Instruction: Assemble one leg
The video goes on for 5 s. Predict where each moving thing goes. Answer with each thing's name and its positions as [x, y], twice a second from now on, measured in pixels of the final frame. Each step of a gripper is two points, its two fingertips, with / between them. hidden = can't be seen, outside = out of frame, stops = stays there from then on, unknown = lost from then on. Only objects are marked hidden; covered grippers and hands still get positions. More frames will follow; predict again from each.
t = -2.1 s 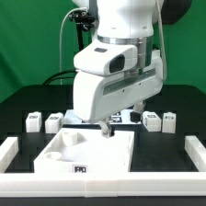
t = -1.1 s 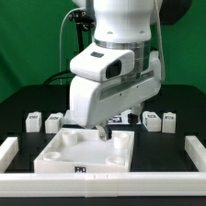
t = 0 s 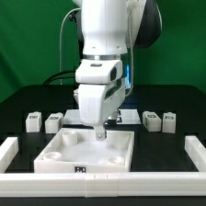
white square tabletop: [89, 152] [89, 152] [89, 152] [89, 151] [90, 151] [115, 154] [148, 156] [153, 156] stops
robot gripper: [102, 138]/[112, 125] [104, 141]/[109, 128] [105, 143]/[108, 133] [107, 141]/[108, 137] [107, 141]/[108, 137] [124, 142]/[124, 138] [148, 144]/[147, 140] [154, 146]/[153, 142] [156, 150]/[152, 137] [156, 151]/[152, 136] [154, 127]/[156, 116]

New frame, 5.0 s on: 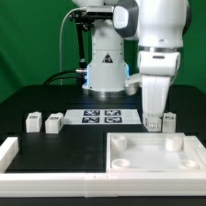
robot gripper: [154, 127]/[156, 116] [154, 116]/[163, 109] [152, 115]/[175, 110] [152, 114]/[187, 112] [156, 113]/[191, 113] [153, 111]/[187, 112] [152, 108]/[186, 110] [158, 112]/[191, 114] [162, 114]/[195, 116] [160, 114]/[192, 116] [157, 114]/[189, 117]

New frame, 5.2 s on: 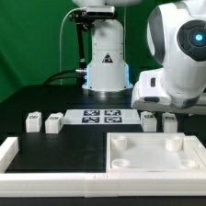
white tagged table leg: [170, 123] [170, 123] [170, 123] [170, 123] [170, 123] [170, 123] [172, 123] [174, 123] [174, 117] [175, 108] [177, 99]
white tagged table leg: [149, 122] [148, 122] [149, 122] [147, 122] [144, 122] stops
robot gripper: [156, 115]/[188, 117] [155, 115]/[188, 116] [158, 114]/[190, 115] [158, 117]/[191, 117] [155, 122]/[189, 121] [156, 124]/[190, 123] [163, 125]/[184, 124] [166, 125]/[181, 124] [167, 119]/[182, 118] [168, 109]/[183, 108] [168, 99]/[185, 98]

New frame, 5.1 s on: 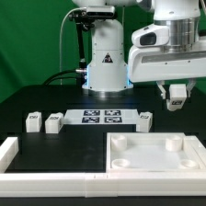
white tagged table leg: [177, 97] [187, 102] [187, 106] [178, 116] [180, 125] [190, 132] [191, 140] [188, 144] stops
robot gripper: [168, 98]/[185, 96] [178, 101]/[195, 99] [178, 104]/[196, 102] [168, 114]/[188, 111] [170, 123]/[191, 120] [180, 130]/[201, 127] [182, 138]/[202, 134] [177, 143]/[201, 140] [170, 147]/[204, 142] [167, 148]/[204, 142] [168, 142]/[204, 136]

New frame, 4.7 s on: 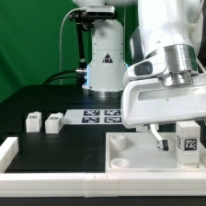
white tagged table leg: [188, 145] [188, 145] [188, 145] [188, 145] [188, 145] [188, 145] [189, 146] [192, 147] stops
robot gripper: [167, 148]/[204, 142] [169, 138]/[204, 133] [168, 142]/[204, 136] [173, 142]/[203, 137] [177, 142]/[199, 139] [179, 141]/[197, 142] [179, 139]/[197, 146] [176, 136]/[204, 146] [173, 140]/[204, 144] [174, 145]/[204, 142] [182, 145]/[202, 141]

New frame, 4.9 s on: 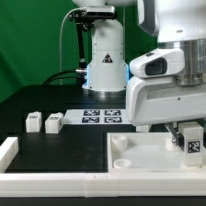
robot gripper: [182, 145]/[202, 141] [181, 144]/[202, 142] [181, 142]/[197, 147] [186, 141]/[195, 150] [184, 138]/[202, 151] [174, 140]/[204, 148] [171, 145]/[204, 145] [176, 147]/[204, 144] [181, 146]/[201, 145] [179, 144]/[197, 148] [188, 142]/[197, 151]

